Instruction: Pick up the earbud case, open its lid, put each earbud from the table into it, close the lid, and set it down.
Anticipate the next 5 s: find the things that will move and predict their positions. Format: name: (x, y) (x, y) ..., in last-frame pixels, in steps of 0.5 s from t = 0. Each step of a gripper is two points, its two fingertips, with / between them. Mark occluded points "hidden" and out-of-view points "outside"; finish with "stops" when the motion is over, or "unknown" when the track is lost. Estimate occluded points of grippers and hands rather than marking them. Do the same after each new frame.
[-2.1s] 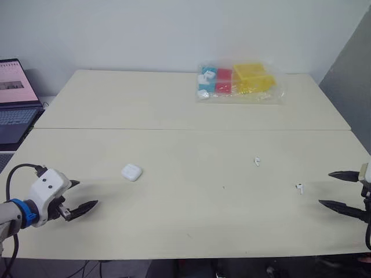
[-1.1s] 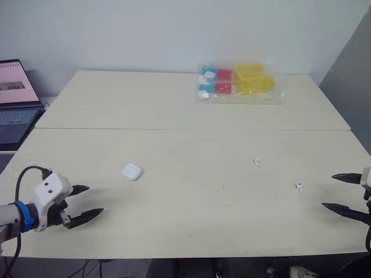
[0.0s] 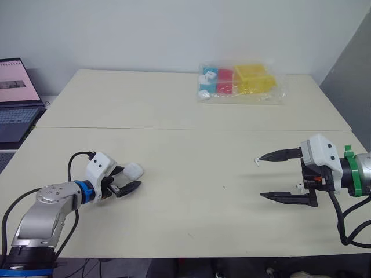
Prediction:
white earbud case: (132, 172) (133, 171) (134, 170) (164, 178) (206, 175) (216, 173) (225, 171) (237, 169) (243, 167) (233, 164) (232, 166)
left gripper: (125, 168)/(141, 182) (128, 166)/(142, 179) (130, 163)/(142, 177) (162, 169)/(170, 187) (208, 164)/(209, 188) (220, 161)/(219, 187) (214, 160)/(214, 186) (206, 158)/(209, 185) (205, 156)/(209, 184) (223, 154)/(231, 181) (226, 153)/(234, 179)
right gripper: (259, 159)/(259, 194) (254, 158)/(255, 194) (250, 158)/(252, 194) (250, 156)/(250, 191) (233, 170)/(225, 187) (221, 173)/(211, 182) (228, 170)/(220, 179) (239, 167)/(233, 177) (246, 163)/(242, 174) (237, 159)/(235, 170) (235, 161)/(234, 172)

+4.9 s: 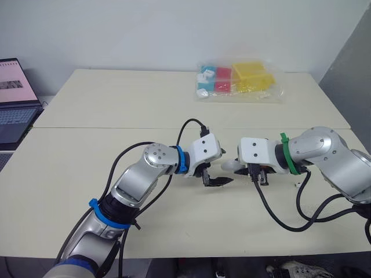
white earbud case: (232, 166) (233, 167) (233, 168) (232, 168) (227, 166) (222, 159) (218, 154) (219, 157) (219, 162) stops
left gripper: (226, 152)/(234, 180) (228, 158)/(233, 175) (229, 162)/(233, 173) (227, 164)/(232, 174) (223, 163)/(227, 172) (218, 157)/(222, 165) (215, 152)/(219, 160) (215, 155)/(219, 164) (215, 162)/(219, 171) (214, 159)/(218, 168) (213, 162)/(218, 170)
right gripper: (235, 160)/(234, 172) (235, 161)/(234, 173) (235, 161)/(234, 174) (240, 161)/(240, 177) (244, 155)/(245, 175) (236, 140)/(235, 167) (229, 128)/(226, 161) (224, 127)/(221, 159) (229, 121)/(224, 153) (258, 127)/(248, 155) (310, 163)/(286, 176)

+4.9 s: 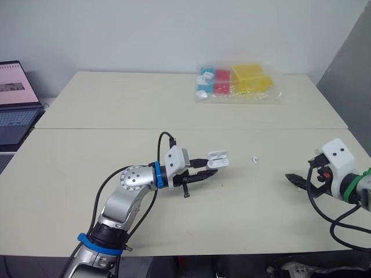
white earbud case: (218, 160) (217, 161) (217, 162) (216, 163) (216, 163) (215, 164) (214, 165) stops
white earbud: (300, 188) hidden hidden hidden hidden (291, 197) stops
left gripper: (213, 162)/(218, 170) (213, 163)/(218, 171) (212, 164)/(217, 173) (212, 164)/(217, 173) (212, 164)/(217, 173) (211, 165)/(215, 175) (210, 167)/(215, 176) (210, 167)/(215, 177) stops
right gripper: (310, 162)/(285, 174) (309, 169)/(288, 183) (306, 170)/(286, 185) (300, 179)/(290, 185) (287, 181)/(283, 185) (285, 192)/(286, 198) (282, 189)/(287, 204) (284, 188)/(287, 204) (287, 188)/(288, 204) (289, 189)/(289, 203) (288, 193)/(288, 200)

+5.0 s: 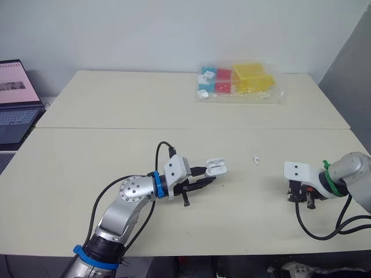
white earbud case: (216, 167) (216, 154) (217, 140) (216, 134) (217, 132) (217, 132) (217, 133) (217, 132) (216, 139) (216, 143) (216, 145)
white earbud: (291, 197) (249, 142) (228, 119) (220, 118) (222, 120) (225, 125) (225, 129) (223, 131) (223, 139) (223, 143) (222, 145)
left gripper: (212, 169)/(216, 178) (213, 157)/(218, 165) (214, 144)/(220, 152) (214, 137)/(221, 144) (214, 135)/(221, 142) (214, 136)/(221, 142) (214, 136)/(221, 144) (213, 135)/(220, 142) (212, 141)/(219, 149) (212, 145)/(219, 153) (212, 147)/(218, 155)
right gripper: (288, 193)/(288, 200) (246, 137)/(243, 146) (227, 113)/(222, 122) (220, 112)/(214, 119) (223, 114)/(216, 120) (227, 119)/(221, 125) (228, 122)/(220, 129) (245, 126)/(232, 142) (262, 139)/(248, 152) (263, 147)/(252, 158) (259, 154)/(253, 161)

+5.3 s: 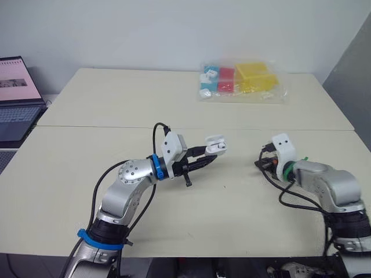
white earbud case: (216, 145) (210, 153) (209, 155) (208, 157) (212, 158) (215, 157) (215, 157) (216, 152) (217, 145) (218, 138) (218, 136)
white earbud: (221, 146) (216, 154) (215, 156) (214, 158) (218, 159) (221, 158) (221, 158) (222, 152) (223, 145) (224, 138) hidden
white earbud: hidden (278, 192) (280, 195) (281, 199) (282, 200) (282, 200) (281, 200) (265, 178) (244, 150) (224, 123) (216, 123)
left gripper: (212, 147)/(217, 156) (206, 155)/(212, 163) (205, 156)/(211, 165) (204, 158)/(210, 168) (208, 160)/(214, 168) (211, 159)/(217, 168) (212, 159)/(217, 167) (212, 153)/(218, 162) (213, 147)/(220, 155) (214, 140)/(221, 148) (214, 139)/(221, 146)
right gripper: (259, 160)/(254, 163) (273, 188)/(274, 196) (274, 188)/(276, 200) (274, 188)/(278, 204) (281, 187)/(283, 205) (282, 188)/(282, 204) (280, 194)/(279, 204) (264, 173)/(262, 182) (244, 145)/(240, 154) (224, 117)/(218, 126) (217, 118)/(211, 125)

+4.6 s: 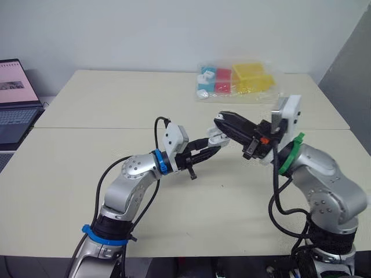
white earbud case: (218, 137) (218, 136) (217, 136) (217, 137) (218, 138) (219, 139) (220, 140) (220, 143) (220, 146) (220, 149) (214, 164)
white earbud: (220, 117) (215, 124) (213, 131) (213, 134) (213, 136) (215, 139) (216, 141) hidden hidden hidden hidden
left gripper: (214, 139)/(221, 147) (214, 139)/(221, 146) (212, 138)/(219, 146) (213, 139)/(220, 147) (214, 140)/(221, 148) (214, 141)/(221, 149) (215, 142)/(222, 150) (215, 143)/(222, 152) (216, 145)/(222, 154) (216, 147)/(223, 156) (210, 162)/(216, 169)
right gripper: (220, 112)/(214, 120) (216, 119)/(210, 127) (215, 127)/(209, 133) (214, 130)/(208, 136) (220, 124)/(214, 132) (229, 113)/(223, 122) (239, 102)/(233, 113) (235, 111)/(230, 120) (228, 126)/(225, 132) (221, 140)/(220, 143) (231, 151)/(231, 154)

